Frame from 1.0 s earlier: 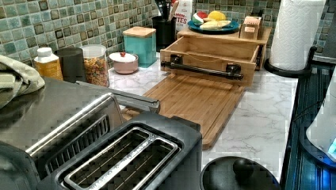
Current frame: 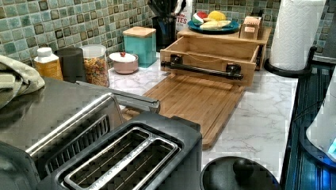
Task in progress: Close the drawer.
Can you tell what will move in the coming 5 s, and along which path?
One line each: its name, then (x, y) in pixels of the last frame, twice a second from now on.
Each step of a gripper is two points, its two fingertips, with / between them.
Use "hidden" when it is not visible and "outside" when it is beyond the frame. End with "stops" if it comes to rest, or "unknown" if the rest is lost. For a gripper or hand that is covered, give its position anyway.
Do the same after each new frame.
wooden drawer with black handle: (211, 60) (211, 60) (211, 60) (211, 60) (211, 60) (212, 58) (218, 52) (221, 48) stops
robot gripper: (167, 41)/(170, 40) (179, 64)/(181, 62) (184, 75)/(186, 73) (187, 77)/(190, 76) (191, 80)/(193, 78) (195, 78)/(197, 77) (201, 70)/(203, 69) (206, 64)/(207, 62) stops

